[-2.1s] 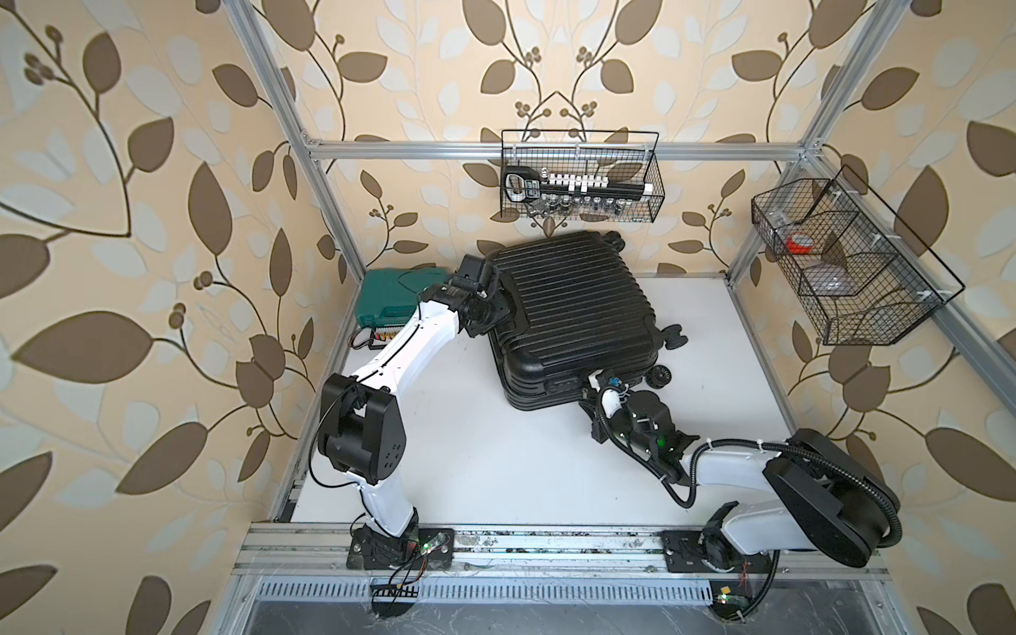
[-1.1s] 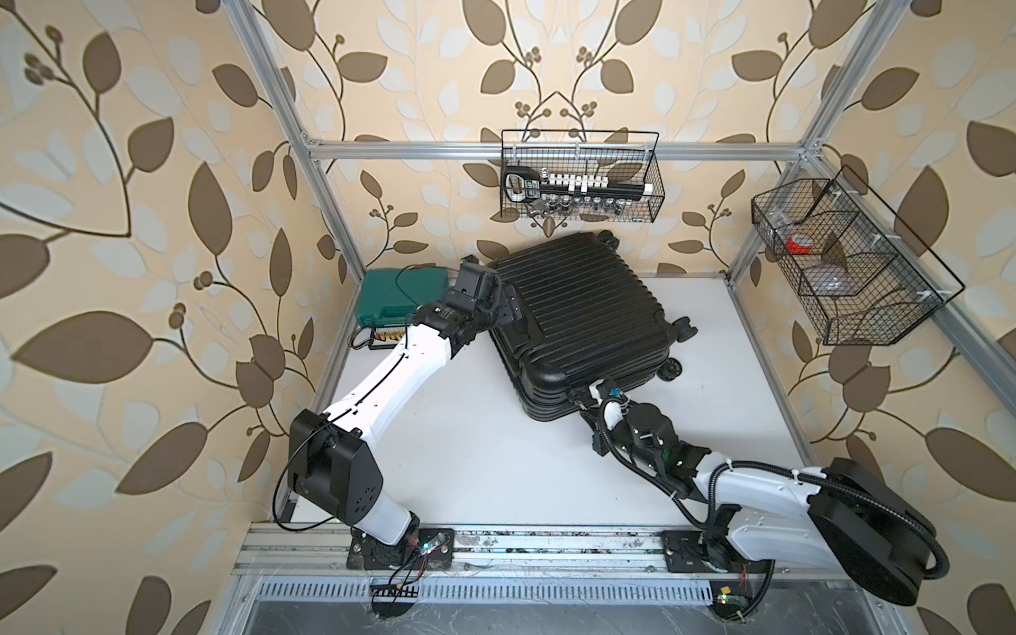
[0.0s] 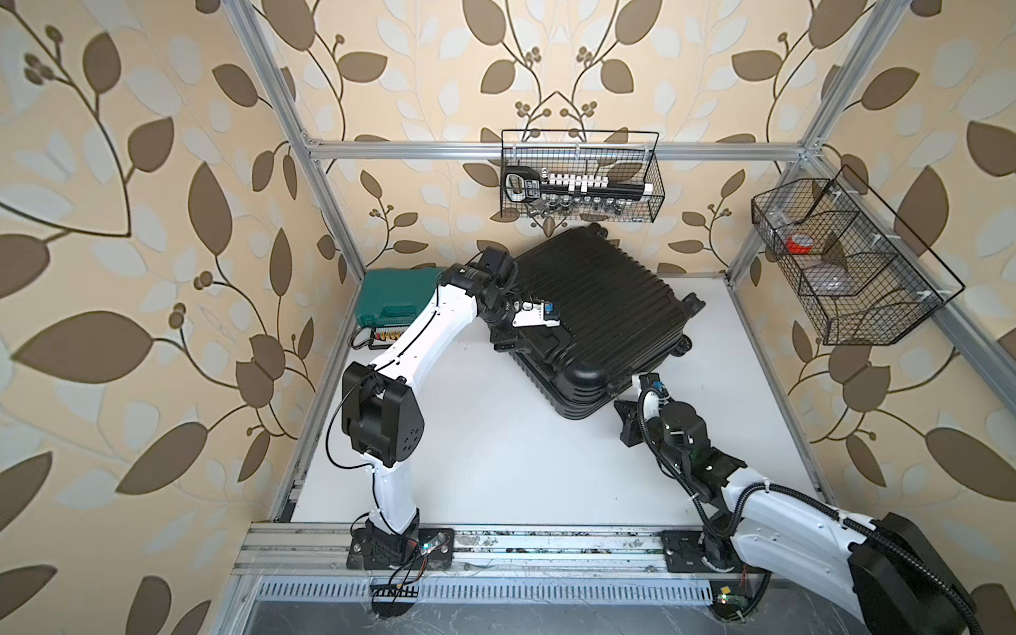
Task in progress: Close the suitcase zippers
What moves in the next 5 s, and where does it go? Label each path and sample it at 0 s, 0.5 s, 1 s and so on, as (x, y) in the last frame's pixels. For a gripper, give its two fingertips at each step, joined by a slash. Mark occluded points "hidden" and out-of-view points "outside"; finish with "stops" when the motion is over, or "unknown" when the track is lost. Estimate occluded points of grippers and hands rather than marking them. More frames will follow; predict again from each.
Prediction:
robot's left gripper: (531, 321)/(529, 352) (540, 336)/(535, 351) (536, 338)/(531, 358) (536, 344)/(530, 359) (535, 345)/(528, 360) (531, 347)/(525, 361) (534, 350)/(529, 365) (545, 359)/(542, 375) (565, 368)/(567, 384) (586, 367)/(591, 381) (599, 367)/(605, 379)
robot's right gripper: (616, 403)/(616, 402) (625, 402)/(625, 402) (624, 403)/(625, 403) (627, 405)/(627, 405) (623, 411)/(624, 411) (610, 422)/(611, 422) (600, 431)/(601, 431) (592, 433)/(592, 432) (593, 425)/(594, 424) (584, 421)/(585, 420) (576, 425)/(576, 424)

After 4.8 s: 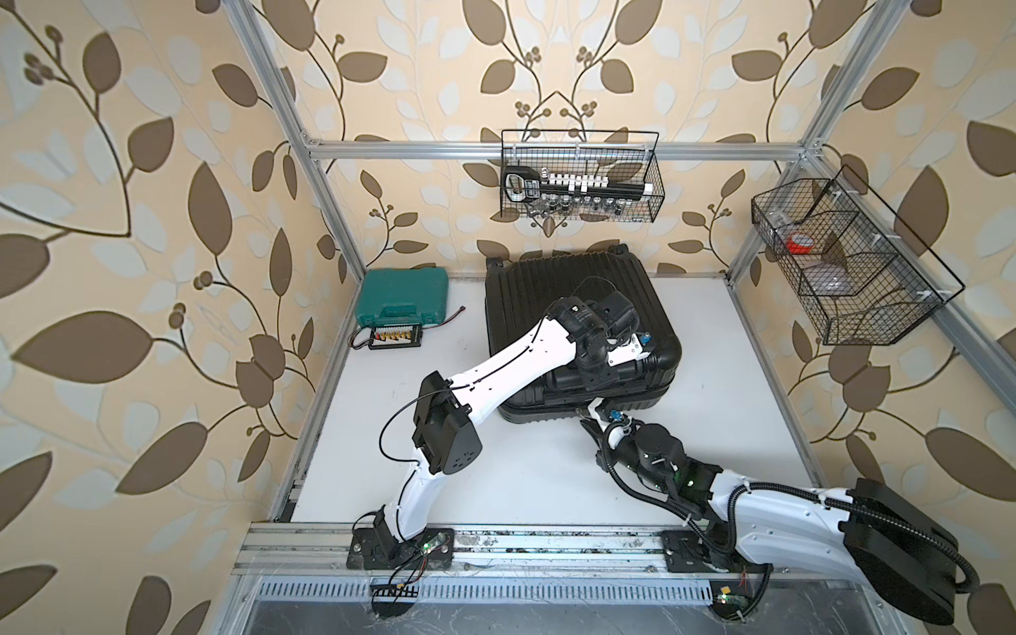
robot's left gripper: (596, 367)/(601, 380) (616, 355)/(623, 365) (620, 348)/(627, 357) (618, 348)/(625, 358) (615, 351)/(621, 361) stops
robot's right gripper: (580, 423)/(581, 422) (541, 446)/(542, 445) (560, 436)/(561, 434) (601, 416)/(620, 407) (596, 417)/(616, 406) (587, 410)/(606, 398) (593, 399)/(598, 395) (592, 408)/(594, 407) (588, 408)/(589, 407) (586, 404)/(586, 403) (575, 419)/(576, 418)

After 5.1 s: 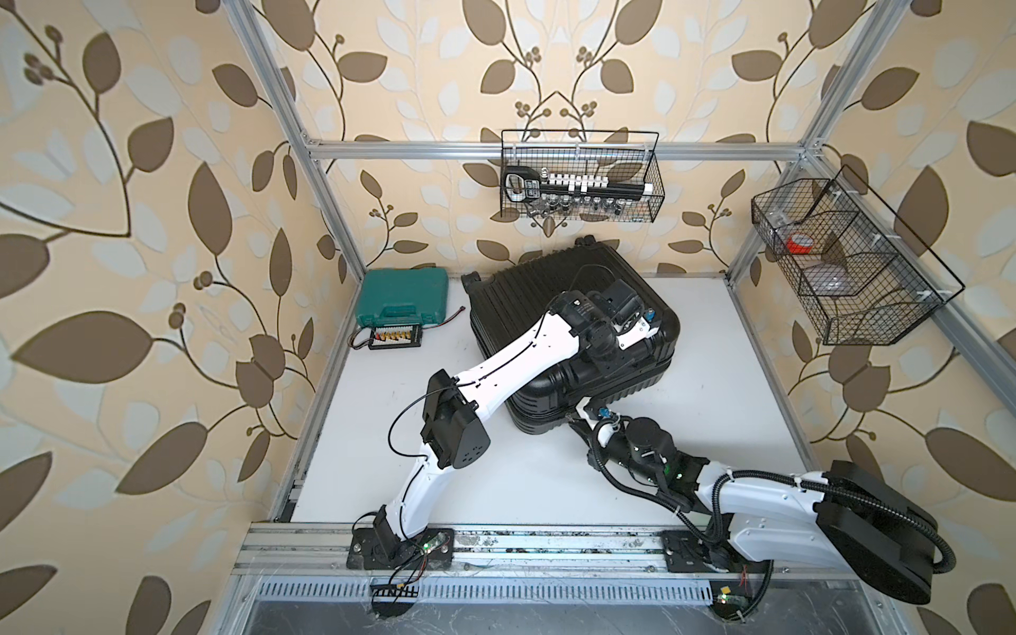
robot's left gripper: (612, 355)/(619, 365) (619, 353)/(627, 362) (631, 333)/(654, 356) (546, 269)/(573, 277) (500, 269)/(519, 269) (492, 279)/(508, 279) (471, 307)/(485, 307) (470, 338)/(487, 338) (522, 333)/(544, 357) (578, 334)/(584, 371) (596, 333)/(598, 371)
robot's right gripper: (569, 424)/(570, 423) (544, 437)/(544, 437) (558, 441)/(559, 440) (590, 438)/(590, 437) (596, 437)/(597, 436) (596, 433)/(597, 433) (608, 417)/(609, 417) (632, 400)/(633, 400) stops

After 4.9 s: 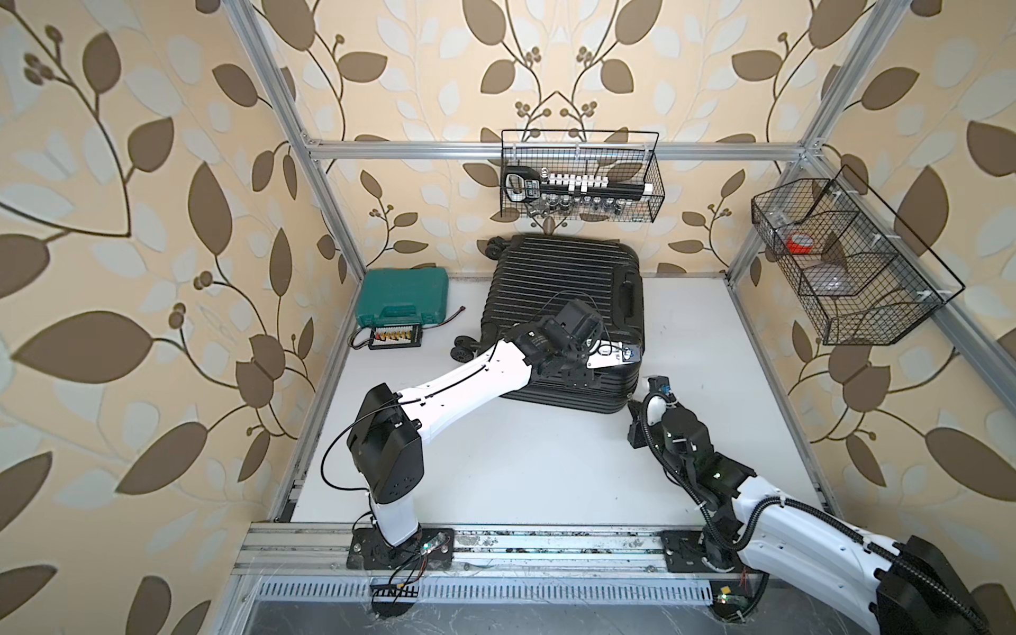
black hard-shell suitcase: (560, 322) (564, 322) (565, 322) (565, 322) (568, 324) (577, 330) (589, 333) (589, 333) (589, 333) stops
robot's left gripper: (594, 335)/(595, 373) (599, 335)/(604, 371) (543, 288)/(568, 306) (444, 306)/(457, 305) (474, 336)/(484, 335) (486, 353)/(495, 352) (498, 375)/(520, 375) (494, 372)/(517, 395) (501, 372)/(515, 404) (514, 384)/(520, 403) (530, 390)/(538, 407)
robot's right gripper: (628, 403)/(629, 403) (620, 409)/(621, 409) (621, 409)/(622, 408) (621, 409)/(622, 408) (617, 410)/(618, 410) (602, 411)/(603, 411) (596, 411)/(597, 411) (600, 409)/(601, 408) (600, 409)/(601, 408) (601, 408)/(601, 408) (594, 415)/(595, 414)

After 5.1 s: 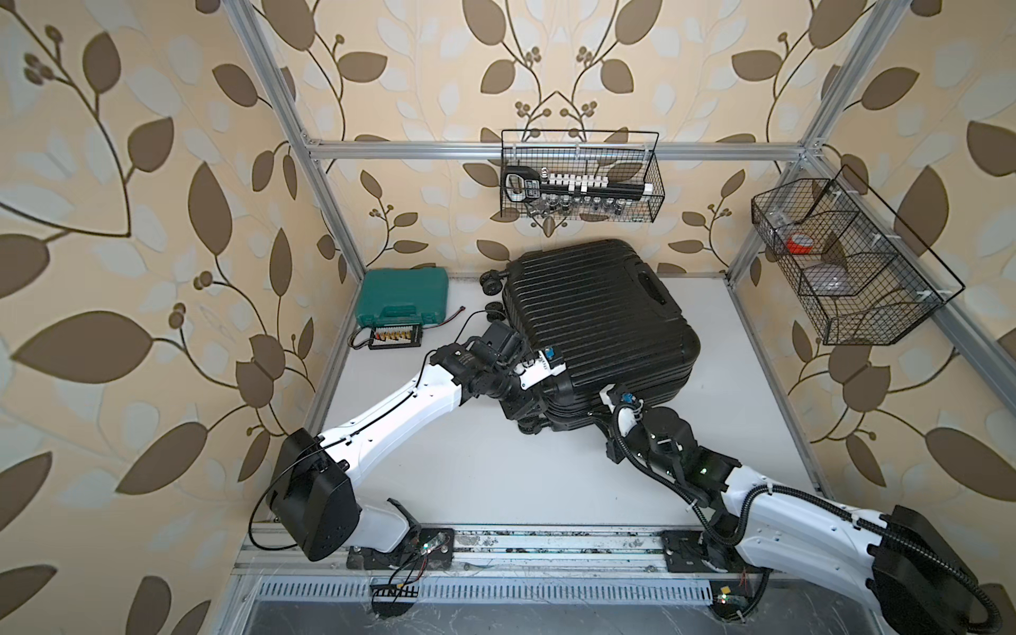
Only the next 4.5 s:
robot's left gripper: (535, 392)/(544, 409) (548, 395)/(559, 410) (560, 401)/(574, 415) (566, 404)/(579, 417) (564, 403)/(577, 416) (546, 393)/(562, 410) (499, 375)/(532, 404) (398, 346)/(444, 341) (389, 375)/(430, 369) (415, 372)/(452, 371)
robot's right gripper: (591, 417)/(592, 417) (582, 426)/(582, 425) (576, 428)/(577, 428) (572, 426)/(573, 425) (563, 433)/(575, 422) (589, 423)/(609, 412) (640, 400)/(666, 402) (710, 381)/(736, 395) (702, 376)/(730, 387) (686, 362)/(716, 369)

